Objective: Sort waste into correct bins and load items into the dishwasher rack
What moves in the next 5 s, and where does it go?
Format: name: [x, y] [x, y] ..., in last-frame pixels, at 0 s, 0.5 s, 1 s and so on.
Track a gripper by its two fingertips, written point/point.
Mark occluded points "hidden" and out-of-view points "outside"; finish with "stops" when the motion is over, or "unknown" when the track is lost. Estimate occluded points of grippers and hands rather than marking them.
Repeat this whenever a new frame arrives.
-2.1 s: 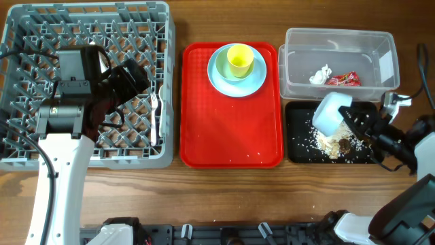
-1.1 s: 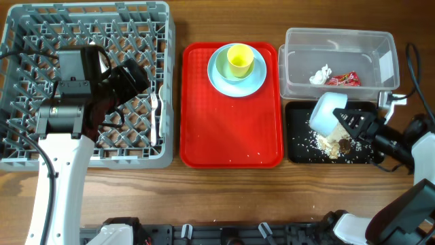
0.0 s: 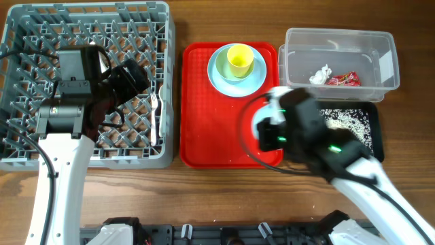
light blue bowl: [266, 125] [254, 136] [249, 141] stops
robot's left gripper: [113, 91]/[144, 72] [113, 91]/[144, 72] [113, 91]/[144, 72] [113, 91]/[144, 72] [149, 75]/[158, 70] [235, 79]/[239, 79] [225, 24]/[226, 24] [264, 56]/[267, 57] [255, 54]/[258, 54] [253, 57]/[256, 57] [252, 60]/[252, 60]
robot's right gripper: [256, 127]/[256, 127] [230, 142]/[240, 140] [270, 119]/[307, 120] [272, 111]/[308, 113] stops

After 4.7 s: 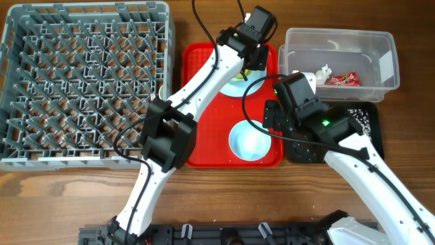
yellow cup: [240, 61] [240, 61] [199, 43] [159, 26] [154, 35] [145, 37] [139, 39] [137, 41] [136, 43] stops
robot's left gripper: [251, 58]/[254, 59] [252, 57]/[252, 57] outside [151, 17]/[151, 17] [139, 24]/[139, 24] [135, 24]/[135, 24] [129, 31]/[130, 28] [117, 44]/[124, 29] [128, 32]/[128, 32] [123, 48]/[123, 48] [146, 22]/[146, 22]

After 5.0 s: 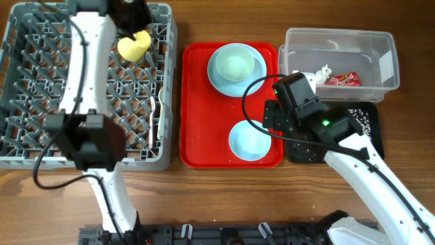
robot's left gripper: [146, 22]/[146, 22] [144, 40]/[144, 40] [125, 44]/[125, 44] [129, 35]/[129, 35] [131, 40]/[131, 40] [150, 22]/[178, 9] [242, 67]/[246, 67] [253, 66]/[257, 67] [253, 70]/[257, 71] [249, 69]/[253, 70] [248, 72]/[251, 73]

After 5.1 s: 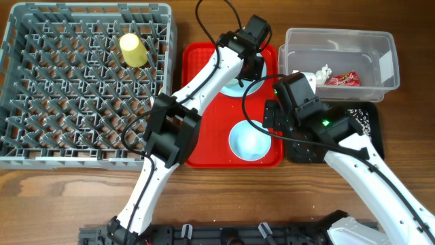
pale green bowl: [234, 68] [232, 68] [209, 33] [162, 31] [140, 47] [143, 66] [155, 78] [148, 85] stops
white plastic fork: [152, 122] [152, 122] [152, 122] [152, 122] [152, 122] [152, 122] [151, 123] [147, 130] [145, 134] stops
cream plastic spoon: [160, 114] [160, 114] [160, 114] [160, 114] [160, 114] [160, 114] [160, 115] [157, 120] [156, 124] stops
robot's left gripper: [248, 73]/[251, 73] [248, 72]/[248, 72] [216, 23]/[216, 23] [139, 9]/[139, 9] [131, 38]/[131, 38] [142, 58]/[142, 58] [152, 63]/[152, 63] [140, 68]/[140, 68] [134, 84]/[137, 67] [103, 69]/[108, 65] [152, 79]/[152, 79]

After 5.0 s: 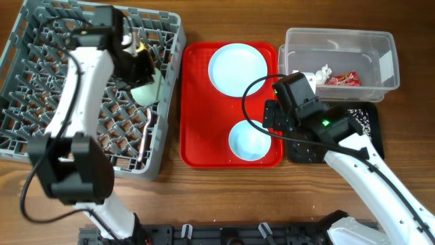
light blue bowl: [249, 141] [249, 141] [249, 141] [249, 141] [249, 141] [249, 141] [249, 141] [249, 141] [249, 141] [242, 137] [225, 129]
white plastic fork: [145, 134] [145, 134] [145, 134] [150, 132] [154, 131] [157, 131] [158, 131] [158, 131] [158, 131] [158, 131] hidden
cream plastic spoon: [156, 124] [156, 124] [156, 124] [160, 122] [164, 120] [167, 120] [168, 120] [168, 120] [168, 120] [168, 120] hidden
robot's left gripper: [152, 79]/[152, 79] [121, 87]/[121, 87] [139, 86]/[151, 81] [157, 110]/[165, 108] [168, 100]/[169, 100] [168, 101]/[170, 100] [162, 105]/[185, 100] [195, 82]/[196, 82] [245, 143]/[245, 143] [236, 136]/[238, 136] [208, 117]/[212, 117]

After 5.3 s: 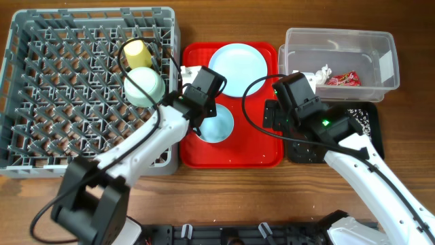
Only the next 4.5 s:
light blue bowl: [213, 123] [213, 123] [213, 123] [213, 123] hidden hidden hidden [164, 118] [160, 116] [154, 114]
robot's left gripper: [196, 101]/[200, 101] [214, 124]/[225, 124] [227, 132]/[228, 132] [229, 122]/[232, 123] [235, 127]/[237, 128] [233, 128]/[234, 128] [230, 127]/[231, 127] [184, 103]/[184, 103] [146, 105]/[146, 105] [150, 104]/[150, 103]

